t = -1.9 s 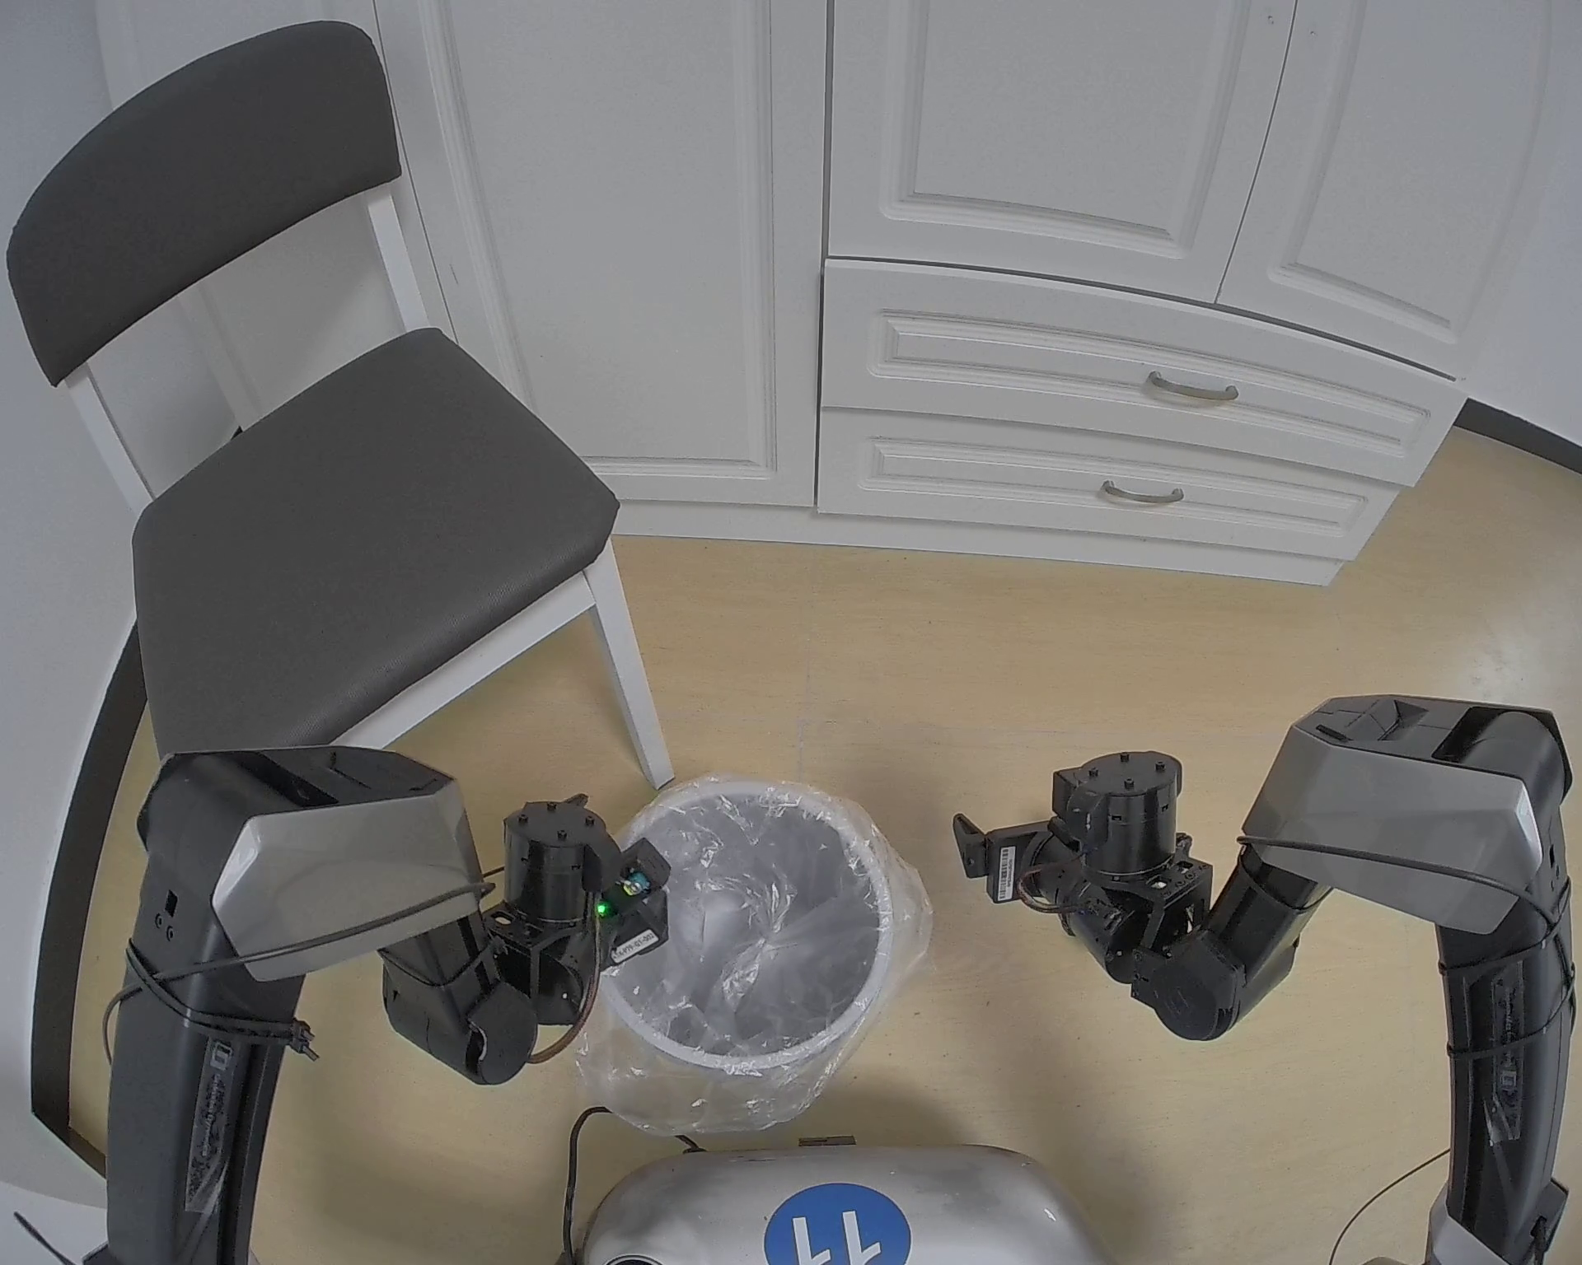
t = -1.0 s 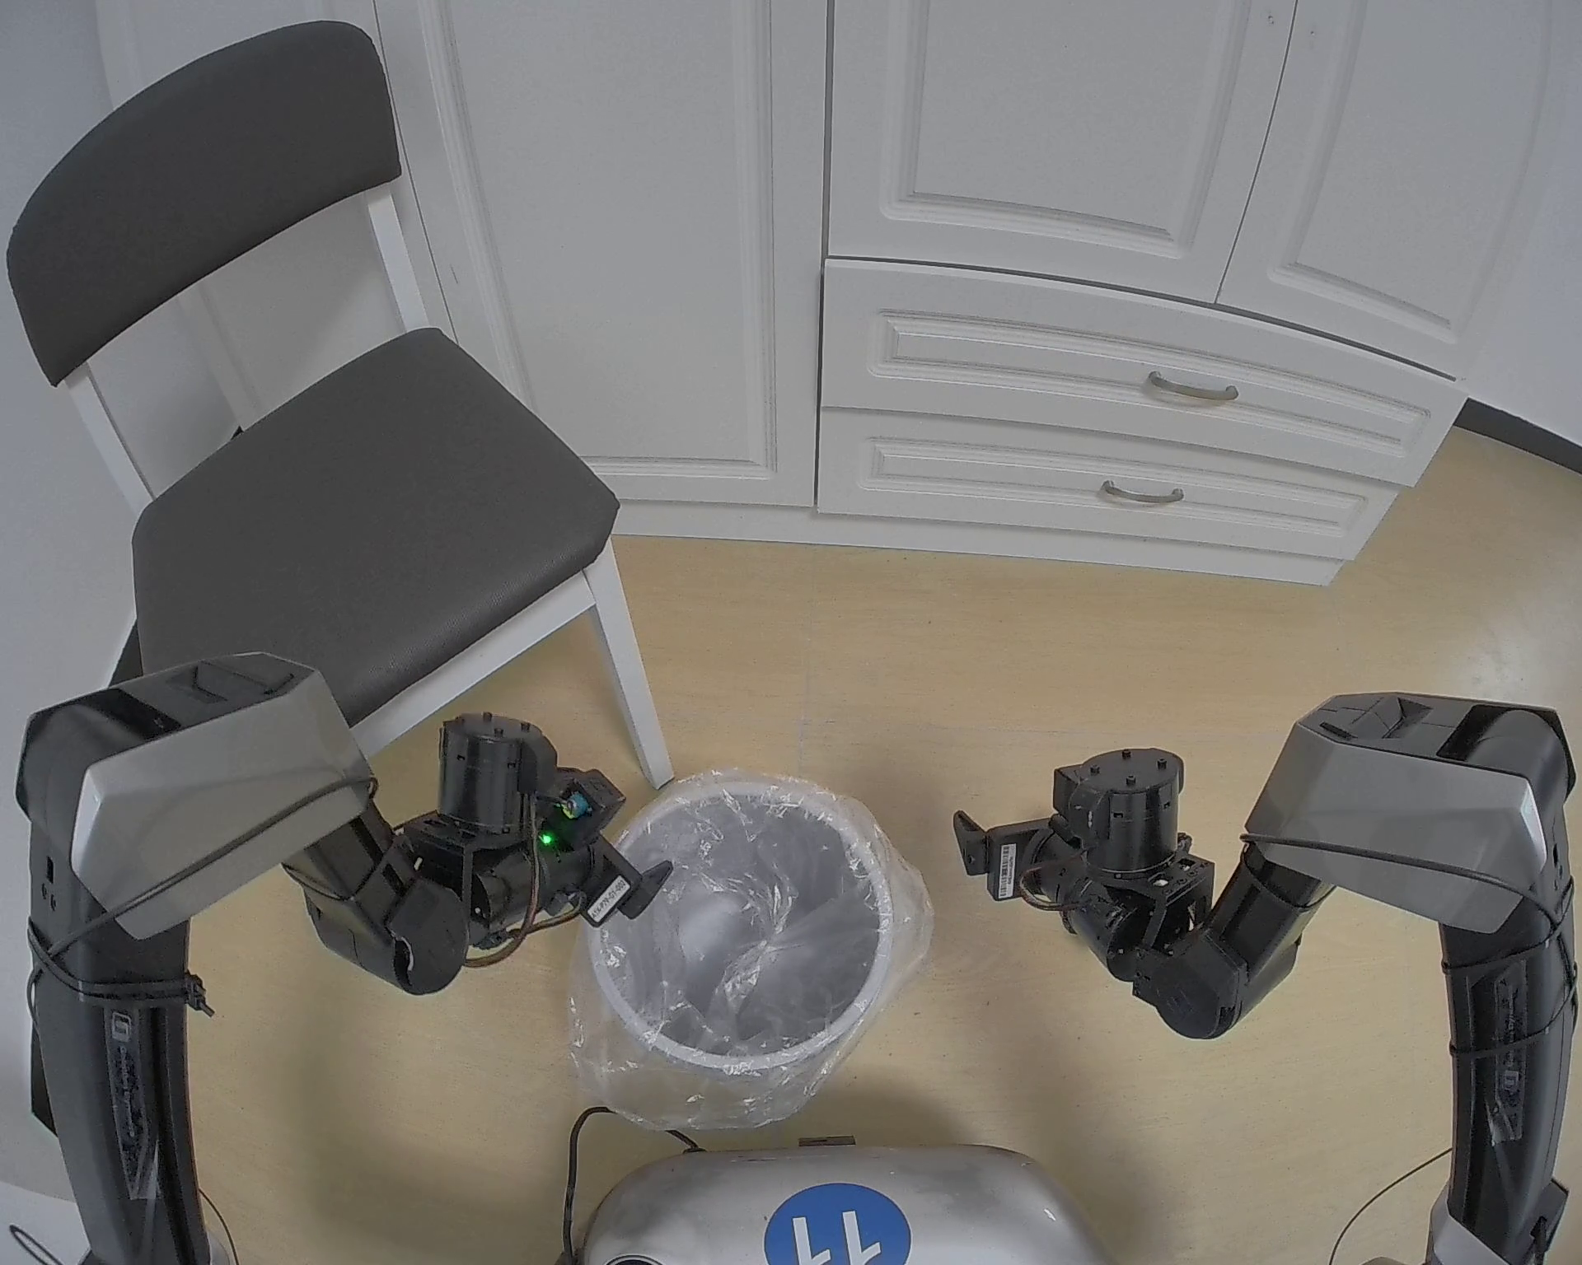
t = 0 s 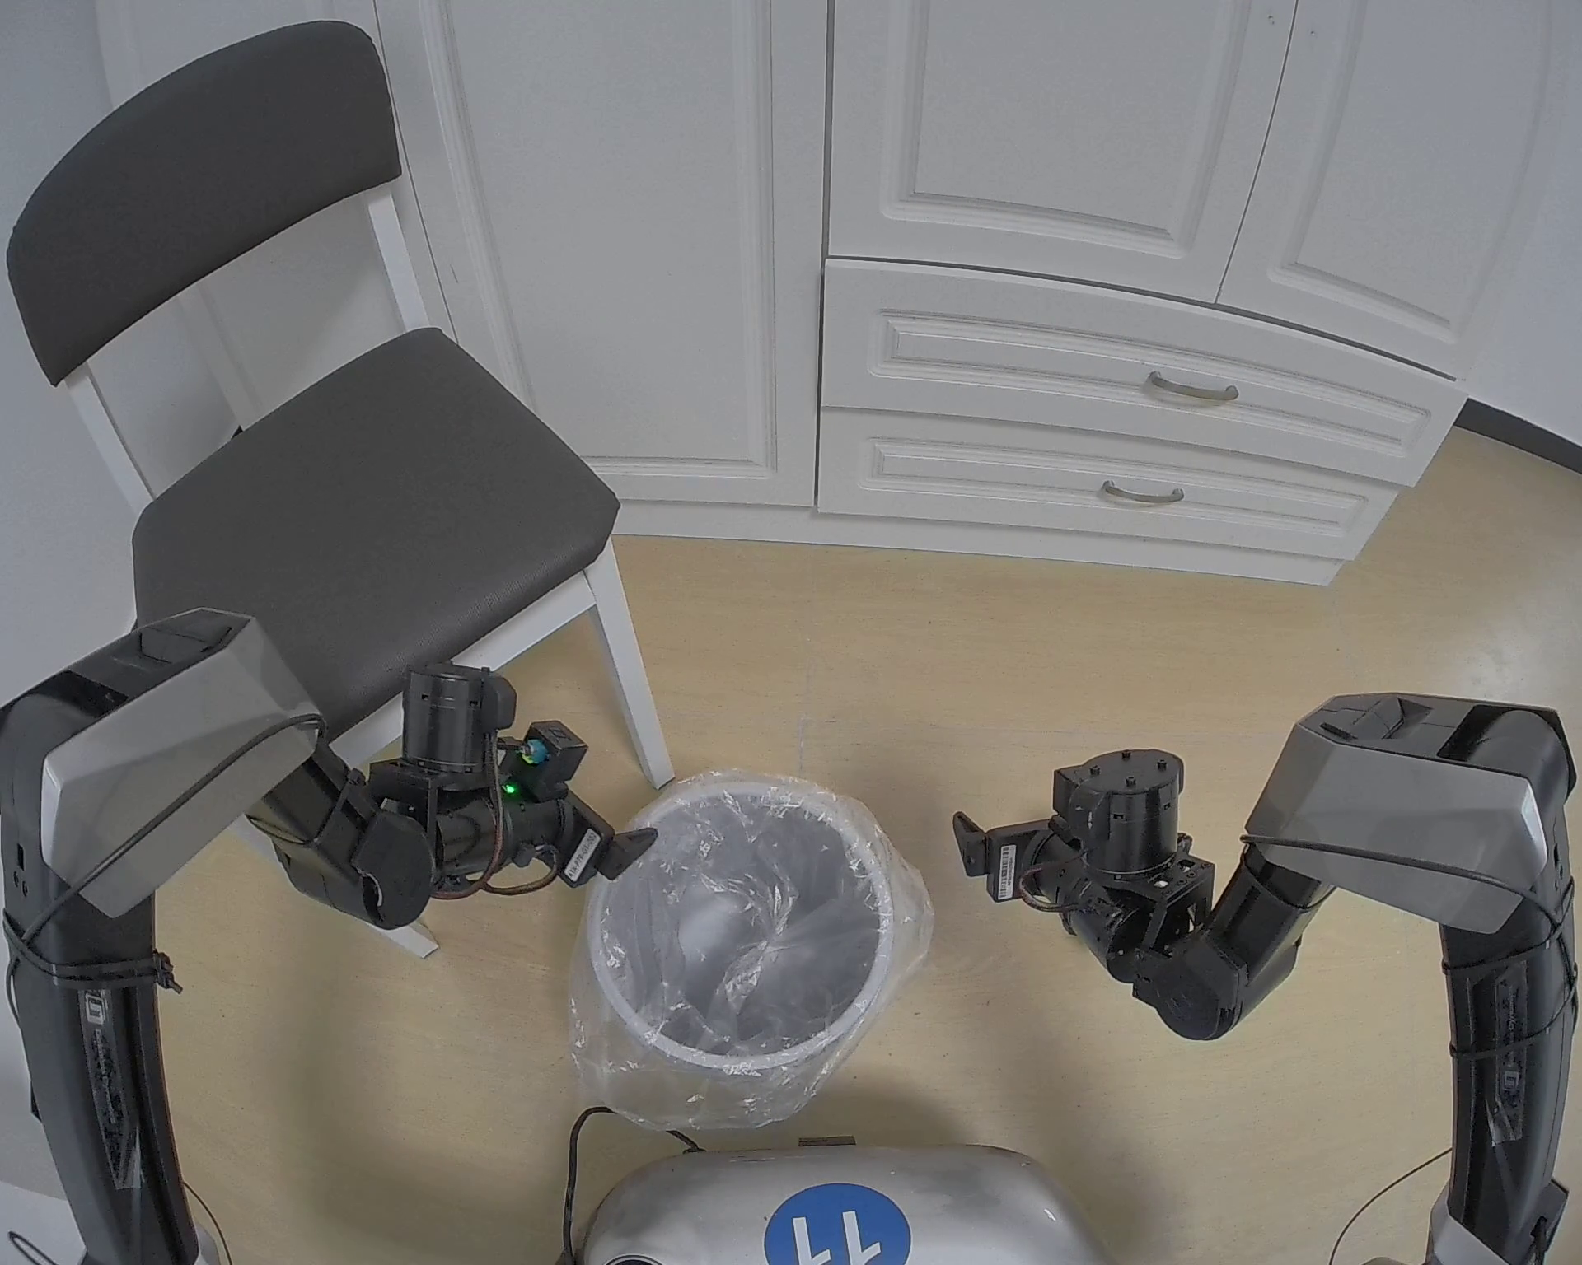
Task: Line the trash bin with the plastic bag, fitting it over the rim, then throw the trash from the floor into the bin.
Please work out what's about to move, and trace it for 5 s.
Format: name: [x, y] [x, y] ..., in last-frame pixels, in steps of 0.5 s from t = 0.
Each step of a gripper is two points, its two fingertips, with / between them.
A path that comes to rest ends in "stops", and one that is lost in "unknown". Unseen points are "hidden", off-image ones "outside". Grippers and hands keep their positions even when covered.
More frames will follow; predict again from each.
robot's left gripper: [567, 757]/[652, 832] [568, 774]/[652, 847] [541, 758]/[625, 826] [527, 753]/[610, 819] [521, 757]/[603, 821] [539, 780]/[619, 846] [540, 786]/[621, 846] [542, 769]/[628, 819] [541, 733]/[631, 787] [582, 740]/[676, 808] [637, 696]/[743, 777]
robot's right gripper: [964, 818]/[1075, 799] [960, 821]/[1072, 802] [961, 821]/[1072, 802] [960, 821]/[1072, 801] [961, 821]/[1072, 802] [961, 821]/[1072, 802] [961, 823]/[1073, 804] [960, 827]/[1071, 807] [962, 823]/[1074, 804] [987, 841]/[1100, 808] [1090, 869]/[1197, 811]

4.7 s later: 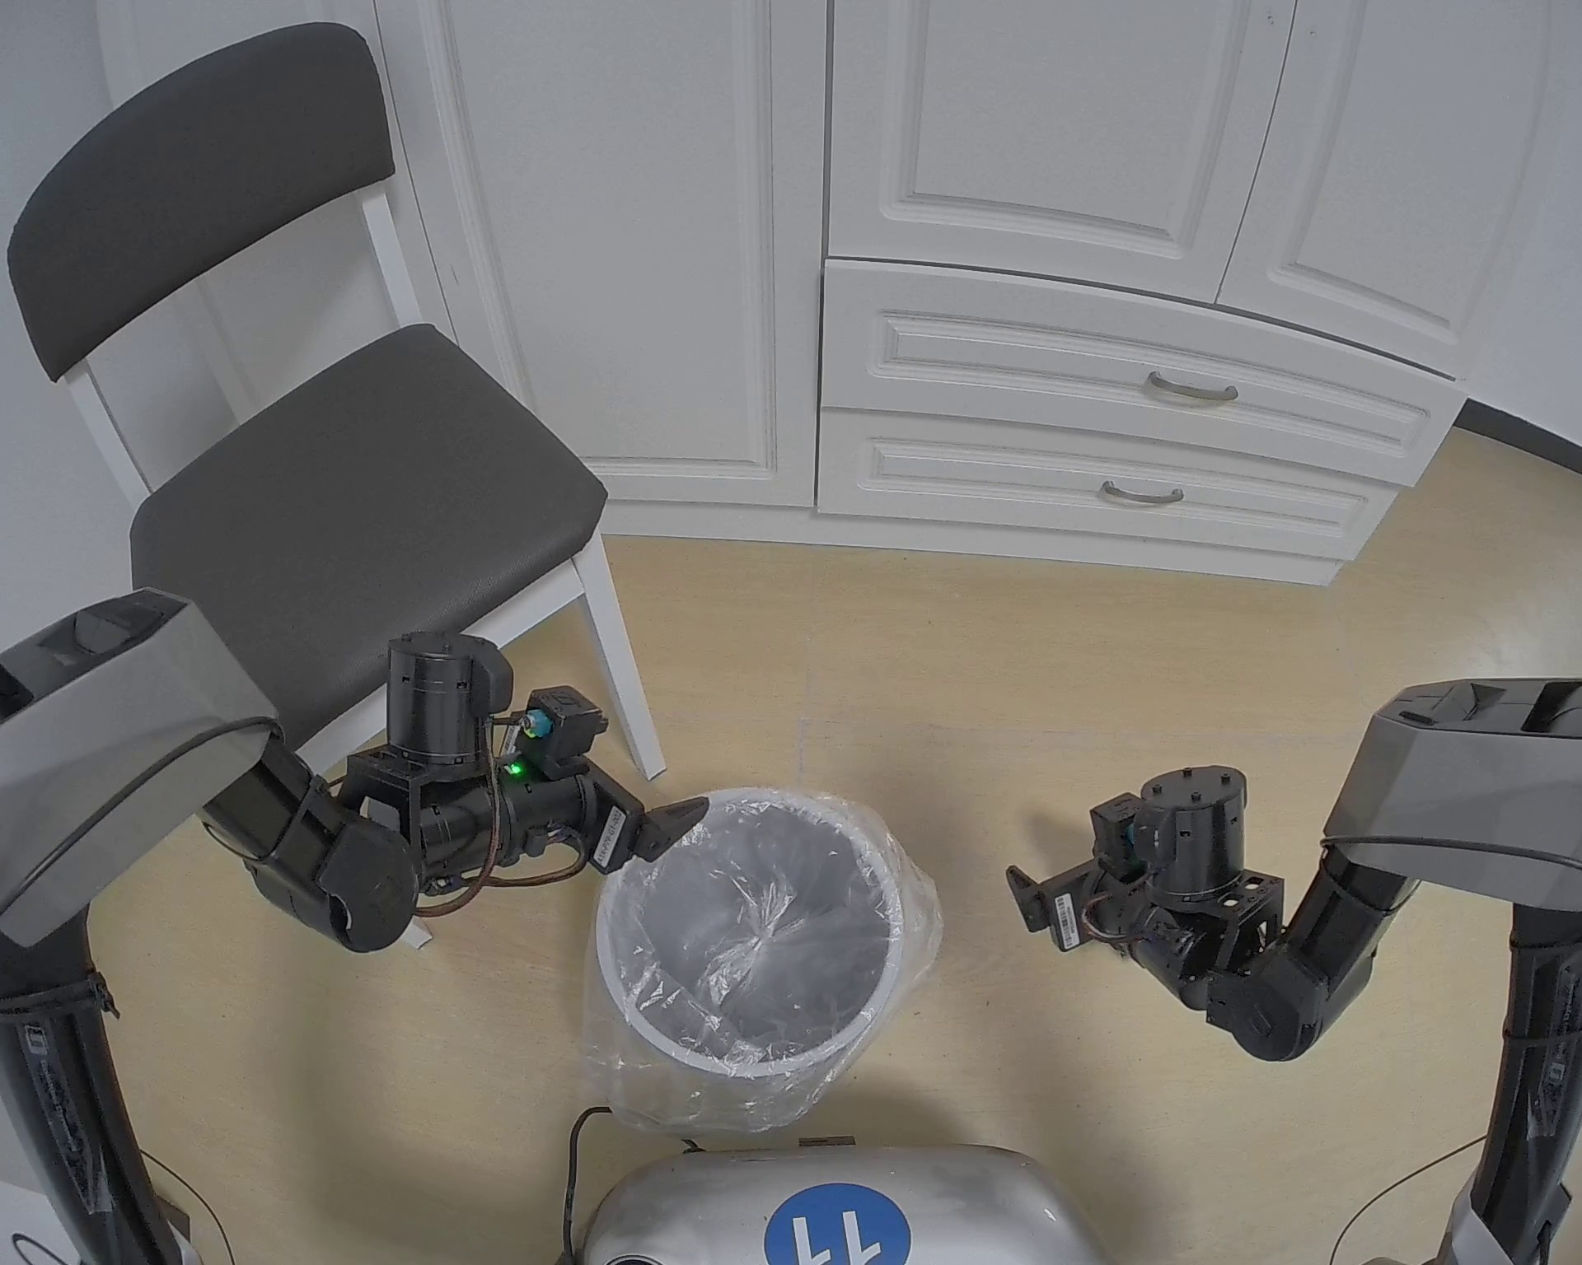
robot's left gripper: [604, 726]/[701, 802] [619, 680]/[736, 758] [480, 687]/[623, 759] [340, 616]/[497, 672] [275, 573]/[437, 630] [262, 577]/[424, 639] [266, 597]/[429, 668] [268, 599]/[431, 671] [275, 609]/[437, 683] stops
robot's right gripper: [1017, 869]/[1127, 820] [1139, 860]/[1244, 798] [1205, 849]/[1311, 808] [1189, 873]/[1293, 835] [1127, 779]/[1228, 780] [1094, 807]/[1188, 803] [1104, 824]/[1191, 824] [1112, 828]/[1195, 835] [1111, 854]/[1190, 874] [1104, 863]/[1182, 887] [1103, 867]/[1181, 892]

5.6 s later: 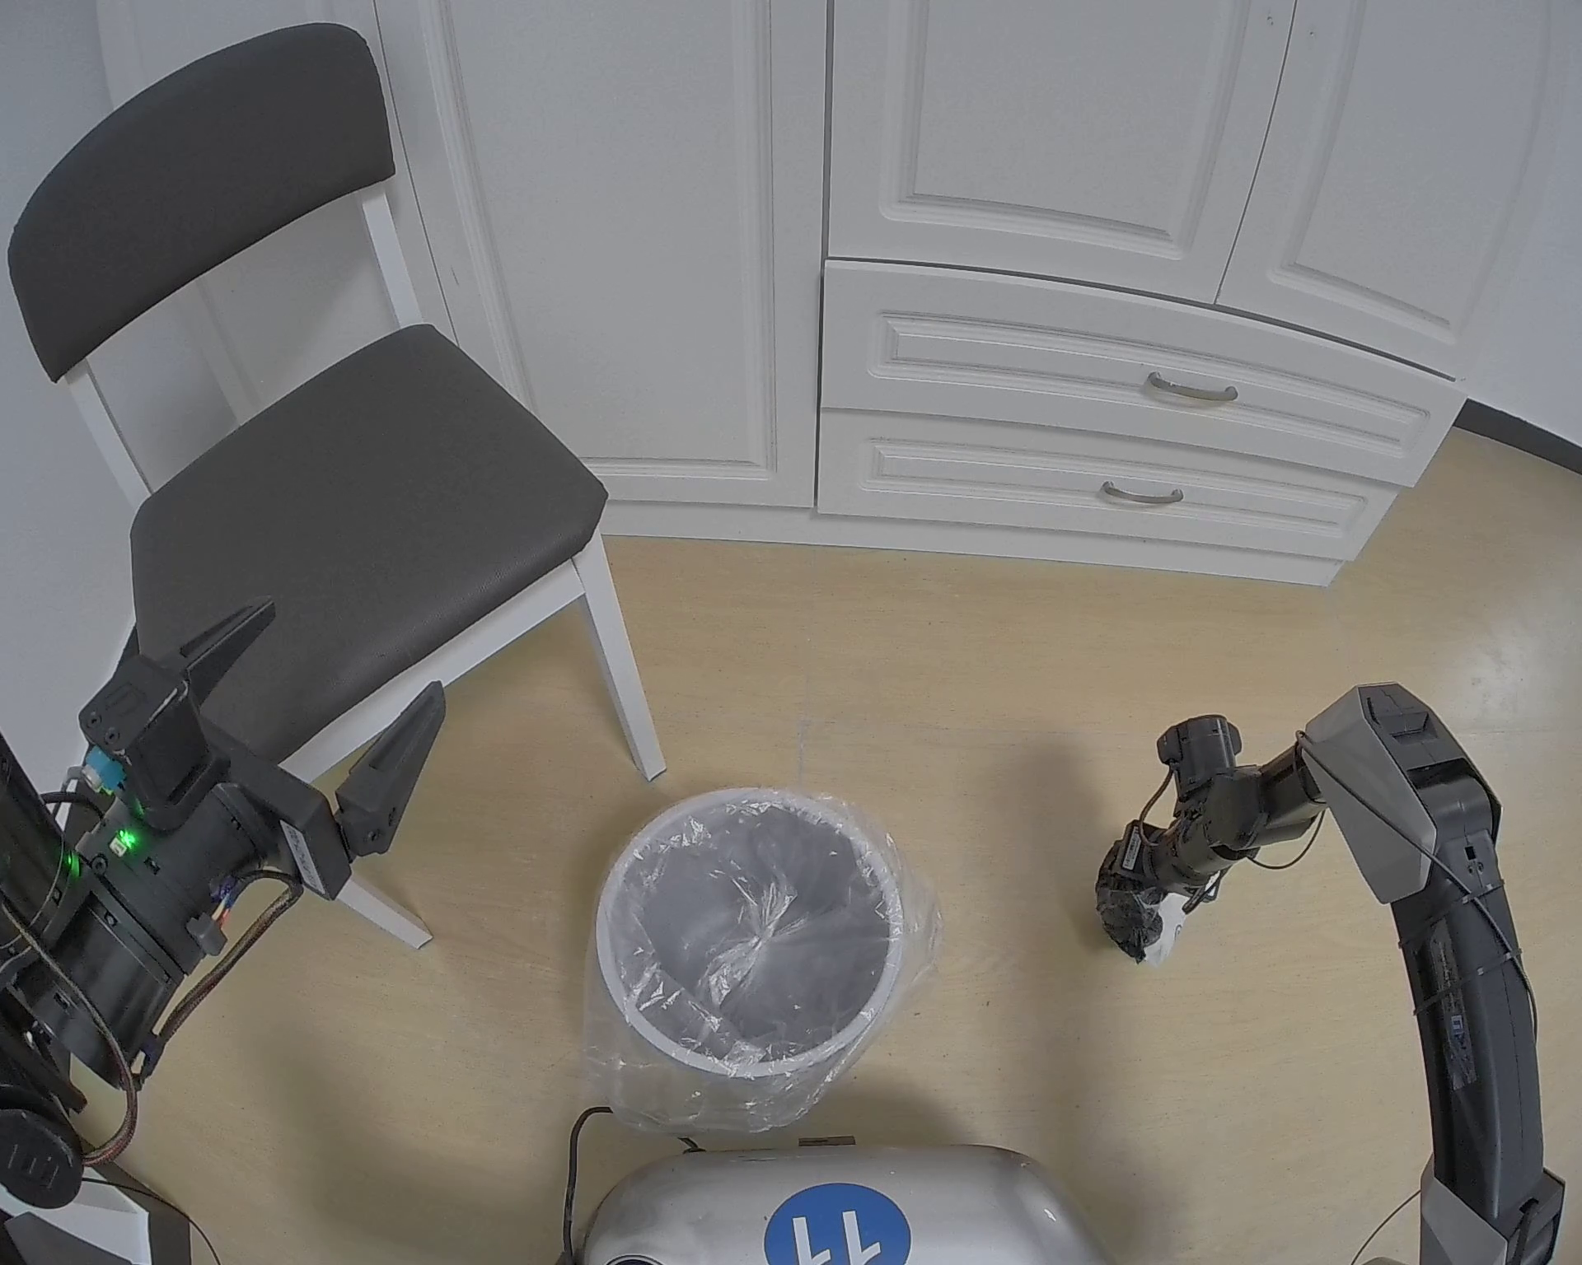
crumpled black and white wrapper: [1140, 889] [1144, 894] [1184, 899] [1280, 800] [1172, 746] [1063, 692] [954, 637] [824, 773] [777, 836] [755, 892] [722, 949]
robot's left gripper: [269, 610]/[431, 690] [270, 611]/[433, 692] [257, 603]/[420, 686] [239, 595]/[402, 676] [232, 592]/[394, 669] [220, 582]/[382, 657] [192, 538]/[354, 604] [151, 503]/[307, 552] [138, 496]/[291, 539] stops
robot's right gripper: [1120, 872]/[1164, 887] [1136, 882]/[1142, 884] [1173, 882]/[1180, 881] [1265, 800]/[1272, 797] [1316, 738]/[1324, 732] [1271, 507]/[1281, 504] [920, 622]/[932, 620] [781, 751]/[791, 751] [767, 820]/[775, 825] [737, 861]/[744, 866] [702, 917]/[711, 921]

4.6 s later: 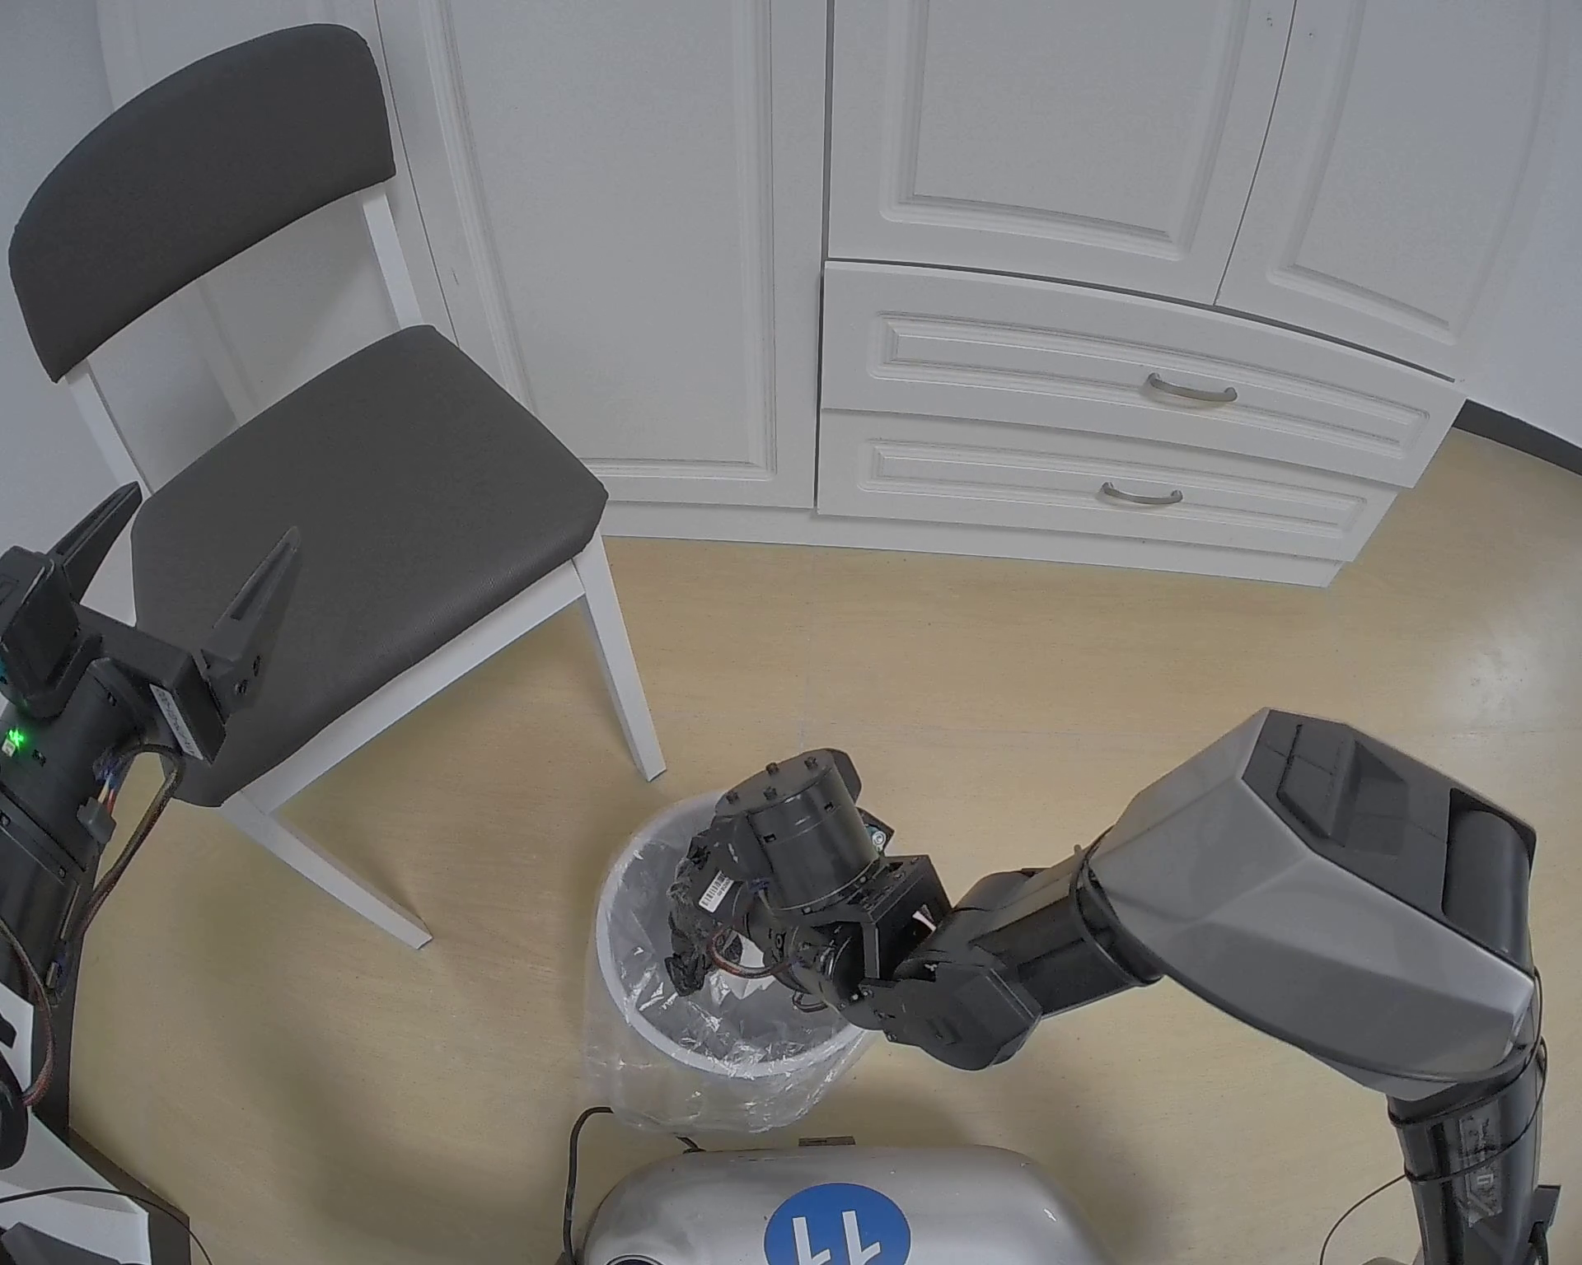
crumpled black and white wrapper: [751, 904] [714, 961] [721, 962] [740, 936] [737, 924] [720, 956] [731, 955] [727, 961] [723, 966] stops
robot's left gripper: [136, 496]/[288, 538] [136, 495]/[288, 537] [135, 490]/[288, 532] [131, 482]/[284, 521] [131, 482]/[284, 520] [125, 478]/[277, 513] [125, 479]/[277, 514] [121, 476]/[273, 512] [116, 473]/[267, 507] [120, 477]/[271, 513] [130, 488]/[282, 528]
robot's right gripper: [737, 875]/[744, 880] [688, 932]/[696, 936] [660, 972]/[669, 976] [733, 890]/[741, 895] [727, 886]/[735, 890] [687, 929]/[695, 933] [710, 928]/[717, 932] [706, 947]/[714, 950] [660, 928]/[769, 974] [665, 913]/[775, 963] [688, 877]/[822, 912]

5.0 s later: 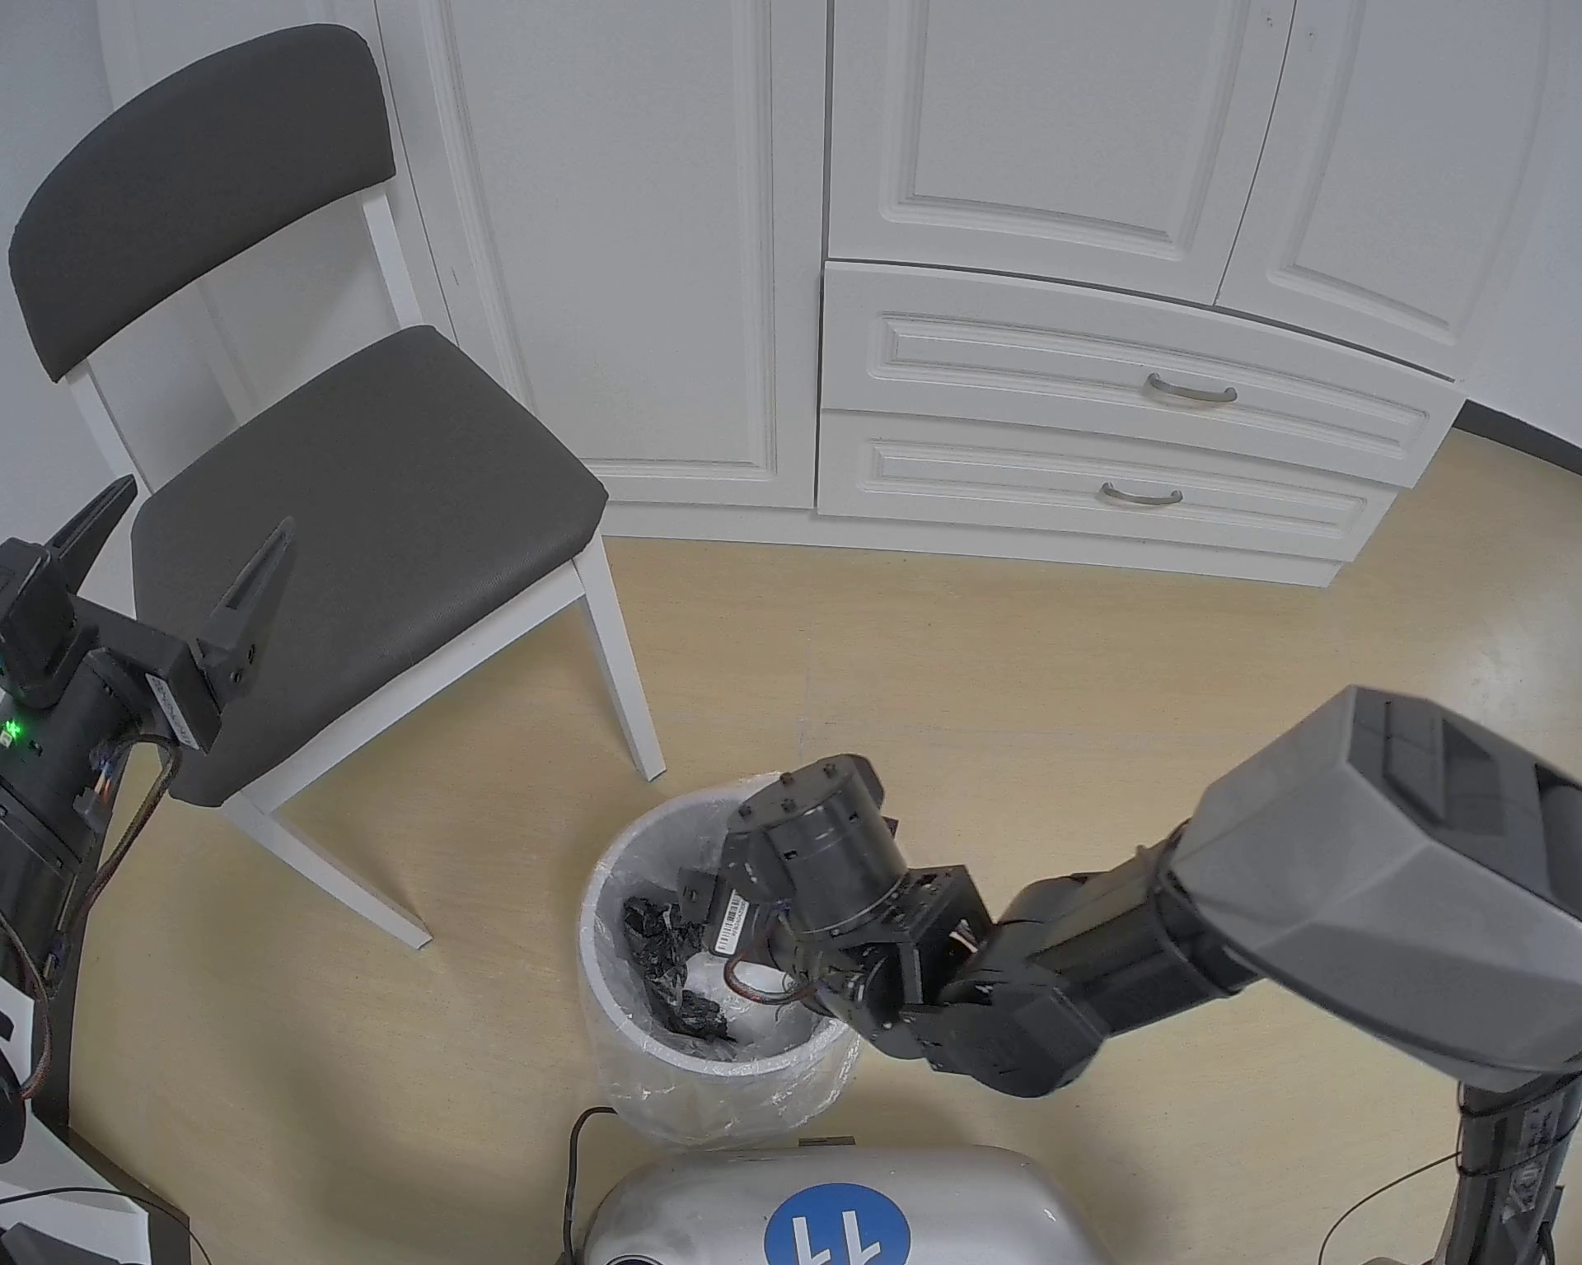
robot's left gripper: [131, 488]/[283, 528] [161, 507]/[316, 556] [216, 548]/[373, 608] [203, 520]/[359, 571] [80, 508]/[219, 535] outside outside outside outside outside outside/[68, 1027]
robot's right gripper: [692, 875]/[827, 907] [816, 836]/[961, 799] [1036, 771]/[1165, 712] [1160, 684]/[1283, 653] [1322, 632]/[1441, 617] outside outside outside outside outside outside

